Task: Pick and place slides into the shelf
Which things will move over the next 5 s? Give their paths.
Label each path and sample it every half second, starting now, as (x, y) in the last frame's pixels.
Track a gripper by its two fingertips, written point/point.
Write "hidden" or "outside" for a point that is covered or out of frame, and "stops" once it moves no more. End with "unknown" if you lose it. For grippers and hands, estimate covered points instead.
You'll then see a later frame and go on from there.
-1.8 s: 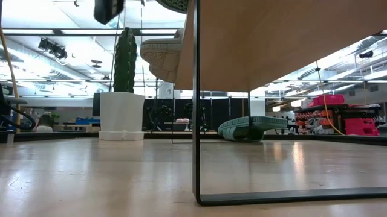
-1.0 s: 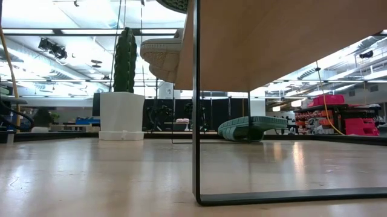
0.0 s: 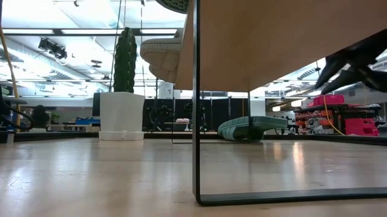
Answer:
green slide sandal: (250, 128) (250, 128) (250, 128) (249, 128) (246, 126) (249, 121) (257, 113) hidden hidden hidden hidden
robot's right gripper: (313, 90)/(319, 95) (289, 98)/(300, 109) (278, 111)/(292, 125) (265, 119)/(277, 133) (257, 116)/(264, 127) (256, 113)/(260, 119) (267, 98)/(270, 103) (270, 64)/(273, 69) (269, 17)/(271, 23) outside outside

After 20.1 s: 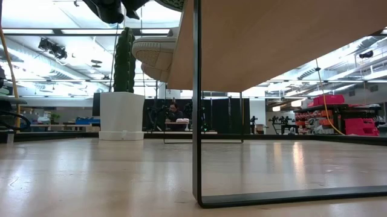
green slide sandal: hidden hidden hidden hidden hidden hidden hidden (207, 5) (204, 16) (204, 21) (202, 21)
wooden shelf with black metal legs: (244, 69) (244, 69) (244, 69) (244, 69) (244, 69) (244, 69) (244, 69) (244, 69) (243, 69) (240, 69) (236, 69)
robot's right gripper: outside outside outside outside outside outside outside outside outside/(278, 0) outside/(285, 0) (291, 9)/(284, 11)

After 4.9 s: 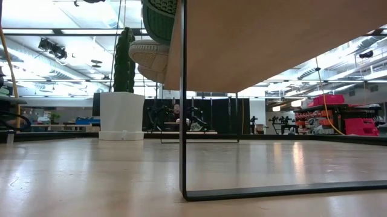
robot's right gripper: (290, 9)/(285, 11) (311, 3)/(293, 10) outside outside (307, 9)/(320, 28) (305, 13)/(316, 30) (305, 8)/(318, 26) outside/(329, 17) outside/(323, 13) outside/(324, 15) (296, 12)/(305, 21)

